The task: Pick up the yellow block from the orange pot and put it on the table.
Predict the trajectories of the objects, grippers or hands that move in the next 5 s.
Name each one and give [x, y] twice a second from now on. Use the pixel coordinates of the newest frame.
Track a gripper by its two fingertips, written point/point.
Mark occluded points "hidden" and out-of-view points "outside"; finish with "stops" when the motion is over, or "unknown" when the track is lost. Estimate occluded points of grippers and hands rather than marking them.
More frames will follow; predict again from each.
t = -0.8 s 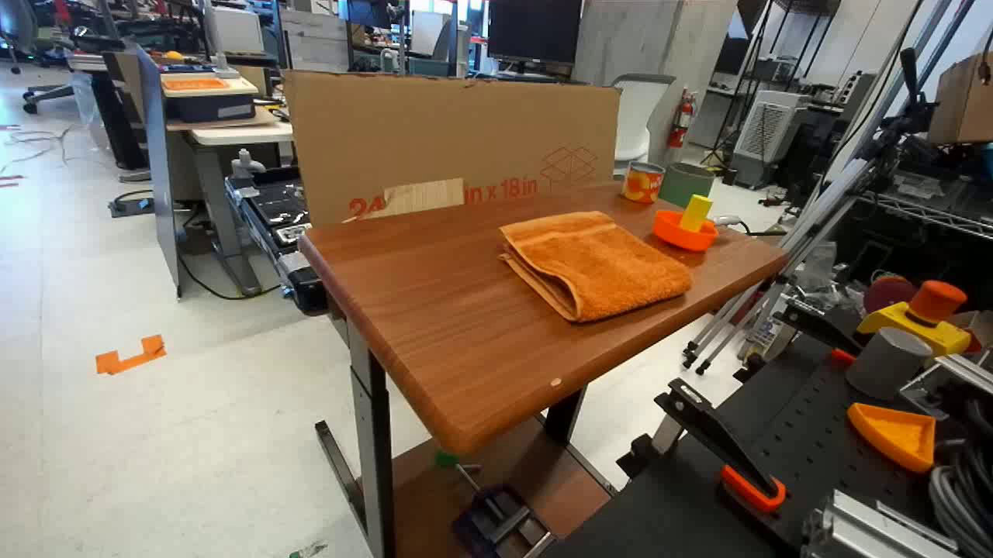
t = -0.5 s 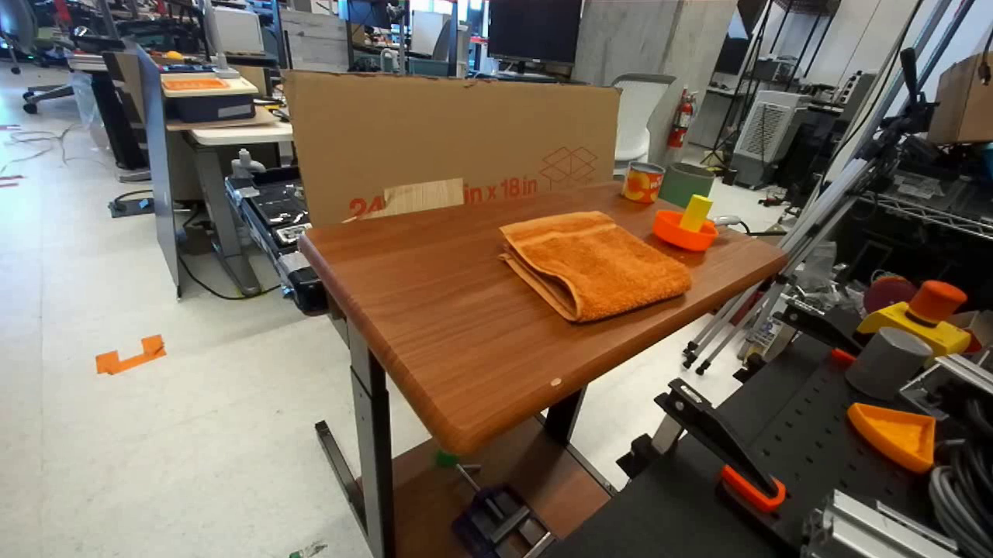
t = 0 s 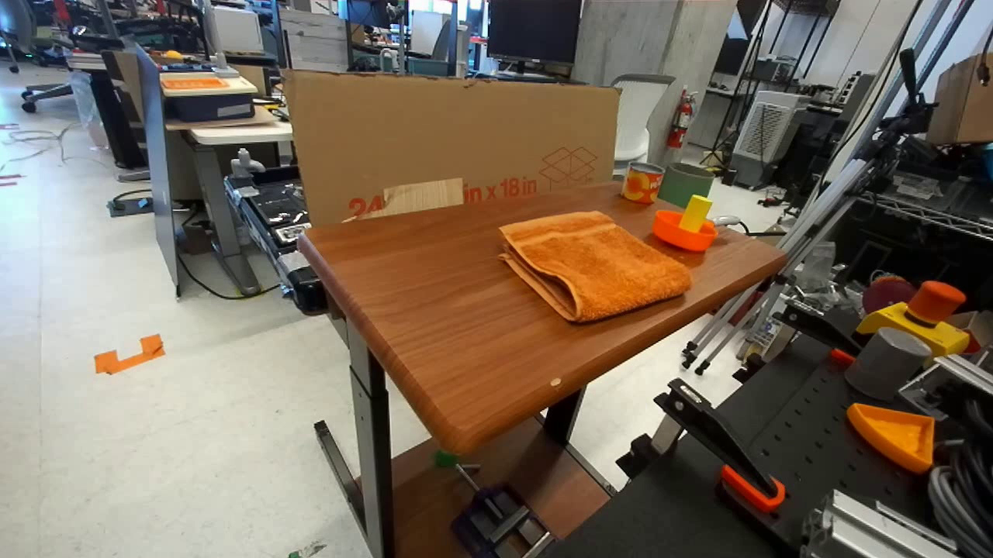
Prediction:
yellow cylindrical block: [695, 215] [695, 215] [695, 215] [695, 215] [695, 215] [693, 215] [693, 179] [648, 132] [594, 120] [565, 151] [566, 167]
gripper: outside [728, 89]/[678, 69] [700, 163]/[656, 155] [707, 190]/[664, 187] [711, 203]/[673, 200] [701, 208]/[681, 207] [706, 180]/[683, 178] [668, 107]/[641, 101] [603, 109]/[578, 104] [578, 159]/[554, 156] [582, 177]/[558, 176]

